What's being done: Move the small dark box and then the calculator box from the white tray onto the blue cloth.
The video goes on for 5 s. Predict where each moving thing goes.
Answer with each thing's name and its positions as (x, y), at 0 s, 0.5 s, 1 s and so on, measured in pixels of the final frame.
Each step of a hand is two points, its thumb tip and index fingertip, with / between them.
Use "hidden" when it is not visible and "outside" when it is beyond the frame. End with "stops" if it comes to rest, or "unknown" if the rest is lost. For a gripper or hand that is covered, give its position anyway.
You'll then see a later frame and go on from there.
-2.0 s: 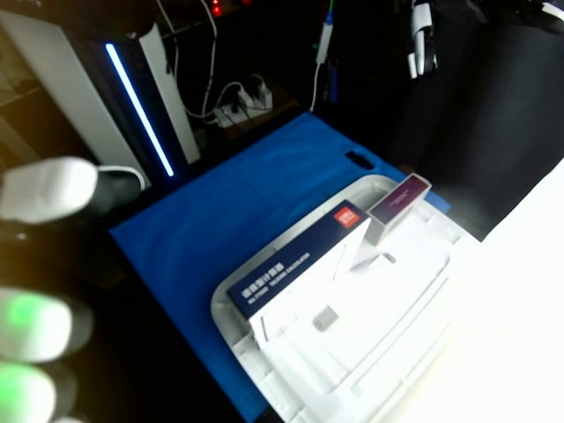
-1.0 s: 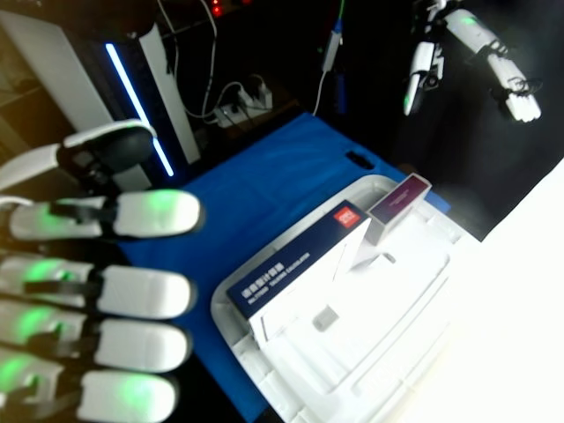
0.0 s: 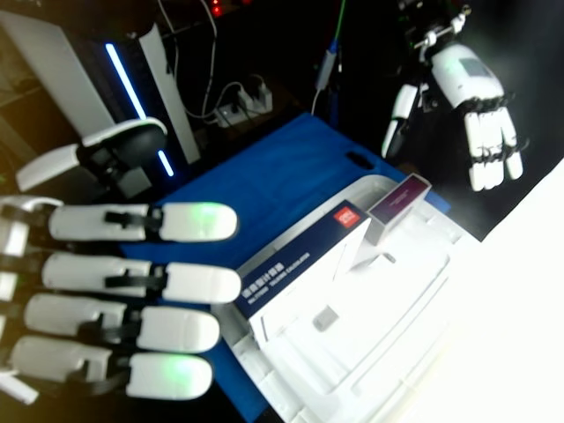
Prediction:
small dark purple and white box: (397, 209) (397, 209) (396, 209) (382, 176) (369, 142) (344, 140) (317, 145) (306, 150) (305, 156) stops
left robot hand: (164, 135)/(237, 222) (163, 138)/(241, 211) (167, 135)/(248, 213) (169, 138)/(252, 219) (171, 140)/(256, 225) (175, 143)/(259, 226) (179, 145)/(262, 226) (183, 150)/(265, 226) (188, 156)/(268, 226) (197, 170)/(278, 240) (223, 211)/(313, 312)
right robot hand: (386, 157)/(477, 189) (378, 189)/(453, 239) (388, 193)/(421, 217) (380, 154)/(405, 179) (372, 115)/(388, 141) (349, 114)/(362, 142) (323, 121)/(332, 151) (313, 124)/(328, 156) (312, 124)/(341, 157) (315, 122)/(359, 153) (328, 112)/(402, 122)

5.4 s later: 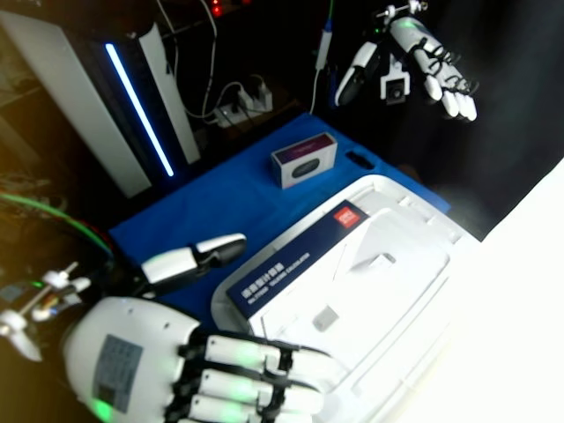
navy and white calculator box: (299, 271) (299, 271) (297, 268) (285, 251) (274, 234) (257, 217) (236, 200) (220, 198) (216, 203) (215, 201) (210, 214)
left robot hand: (244, 244)/(341, 370) (257, 243)/(343, 350) (263, 241)/(339, 329) (241, 237)/(317, 301) (220, 233)/(294, 274) (204, 217)/(272, 244) (191, 195)/(249, 213) (179, 189)/(231, 205) (173, 194)/(227, 220) (179, 179)/(233, 217) (187, 166)/(239, 211)
right robot hand: (338, 104)/(435, 98) (334, 107)/(428, 102) (332, 110)/(423, 106) (337, 111)/(432, 109) (343, 113)/(441, 112) (352, 111)/(456, 109) (363, 105)/(473, 102) (369, 100)/(480, 92) (366, 97)/(475, 87) (362, 95)/(476, 87) (361, 94)/(471, 80)

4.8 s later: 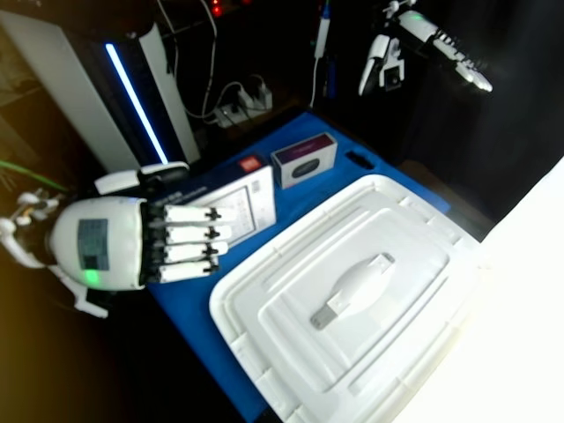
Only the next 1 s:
left robot hand: (187, 170)/(235, 214) (175, 152)/(241, 199) (154, 159)/(213, 192)

